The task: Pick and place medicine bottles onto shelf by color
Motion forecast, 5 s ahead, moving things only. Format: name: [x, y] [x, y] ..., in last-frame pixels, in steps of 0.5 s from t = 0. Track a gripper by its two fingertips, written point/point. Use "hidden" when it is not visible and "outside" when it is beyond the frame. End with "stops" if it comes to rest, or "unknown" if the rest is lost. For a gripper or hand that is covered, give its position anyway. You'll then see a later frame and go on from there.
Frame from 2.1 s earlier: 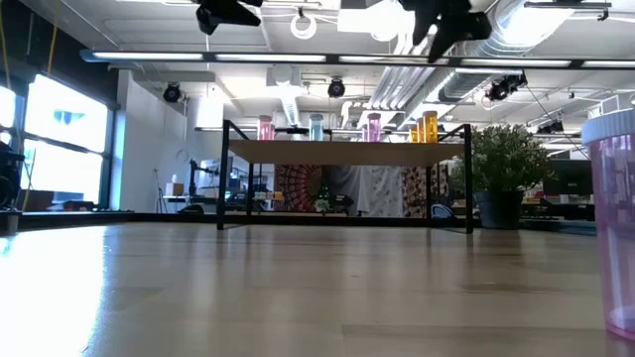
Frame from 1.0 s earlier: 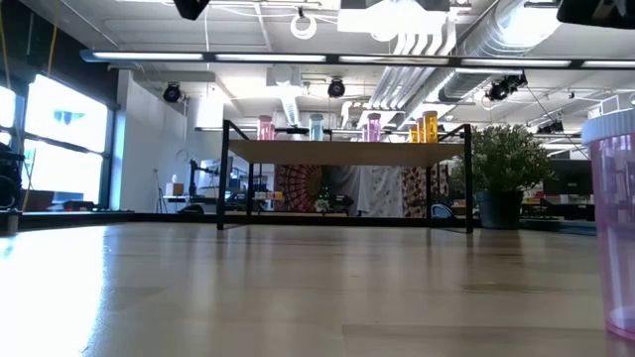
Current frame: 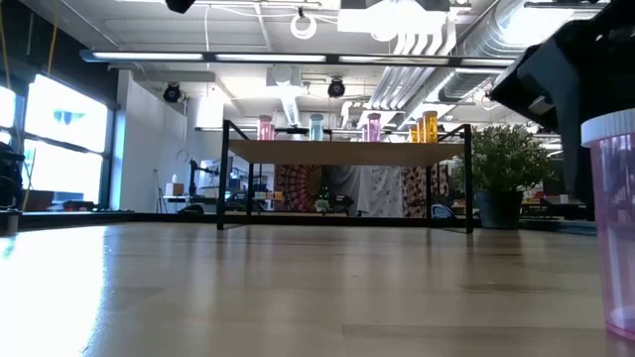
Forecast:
purple medicine bottle: [625, 220] [632, 219] [537, 155] [443, 90] [387, 56] [391, 65] [388, 86] [381, 113] [379, 123] [377, 124] [374, 125]
robot's left gripper: outside outside outside outside outside [241, 11]/outside [240, 16]/outside stops
robot's right gripper: outside/[588, 192] outside/[608, 194] [607, 141]/[558, 167] [423, 44]/[418, 65] [381, 39]/[385, 50] [386, 51]/[390, 57] [382, 86]/[385, 90] [378, 114]/[381, 116] [375, 119]/[378, 121] [374, 105]/[376, 108] [371, 118]/[373, 121]

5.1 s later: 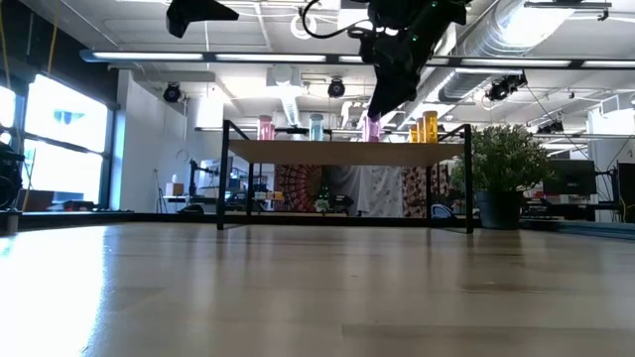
robot's left gripper: [239, 18]/outside [239, 18]/outside [239, 18]/outside [239, 18]/outside [240, 18]/outside [242, 13]/outside [242, 8]/outside [241, 13]/outside [240, 10]/outside outside outside
robot's right gripper: [371, 118]/[373, 121] [372, 120]/[374, 123] [374, 123]/[378, 126] [376, 118]/[380, 121] [387, 99]/[393, 106] [402, 51]/[410, 63] [491, 49]/[503, 63] outside outside outside outside

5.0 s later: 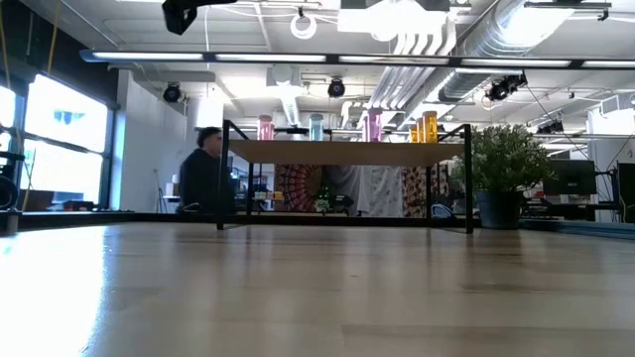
robot's left gripper: outside outside outside outside [238, 0]/outside [238, 0]/outside [238, 2]/outside [231, 16]/outside [247, 10]/outside [291, 5]/outside [322, 7]/outside
robot's right gripper: outside outside outside outside outside outside outside outside/[540, 26] outside outside outside

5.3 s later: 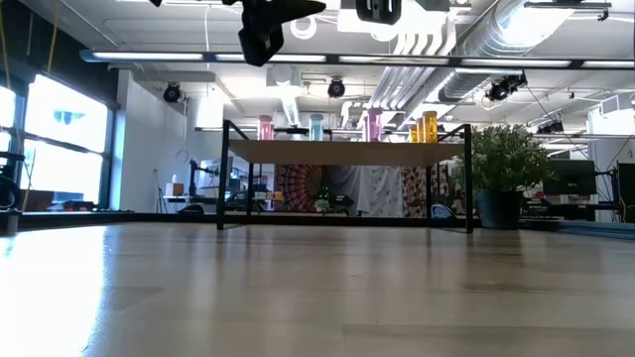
red medicine bottle: hidden hidden hidden hidden [319, 2] [256, 22] [226, 90] [240, 101] [251, 110] [261, 117] [265, 121]
robot's left gripper: [324, 7]/outside outside outside outside [330, 3]/outside [257, 30]/[266, 24] [224, 89]/[235, 86] [242, 102]/[253, 100] [246, 110]/[257, 109] [260, 118]/[270, 118] [262, 124]/[272, 123]
robot's right gripper: outside outside outside outside outside outside outside outside outside outside/[366, 2] outside/[368, 5]

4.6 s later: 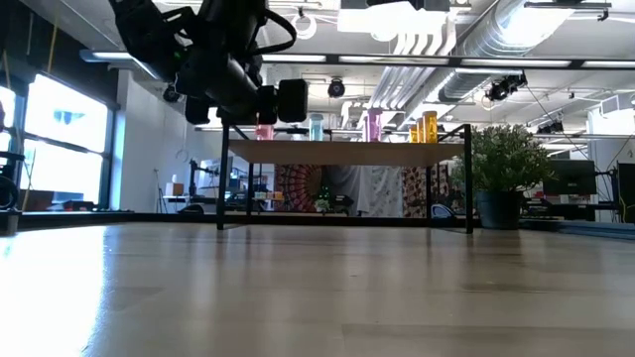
robot's left gripper: [261, 120]/[271, 120] [262, 125]/[271, 124] [263, 130]/[273, 129] [264, 133]/[279, 132] [261, 121]/[280, 120] [260, 104]/[279, 101] [261, 70]/[279, 64] [269, 74]/[288, 68] [288, 103]/[306, 99] [287, 111]/[305, 108] [278, 110]/[296, 107]

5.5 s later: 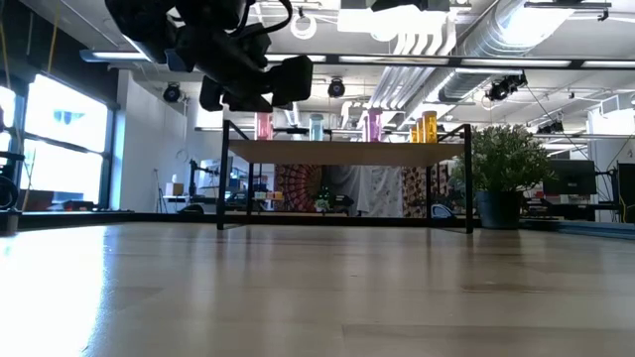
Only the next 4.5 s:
robot's left gripper: [274, 109]/[293, 107] [283, 77]/[302, 72] [295, 44]/[305, 31] outside outside outside outside [261, 2]/outside [263, 0]/outside outside
robot's right gripper: outside/[371, 11] outside/[385, 12] outside/[451, 15] [521, 49]/[547, 65] outside outside outside outside outside outside

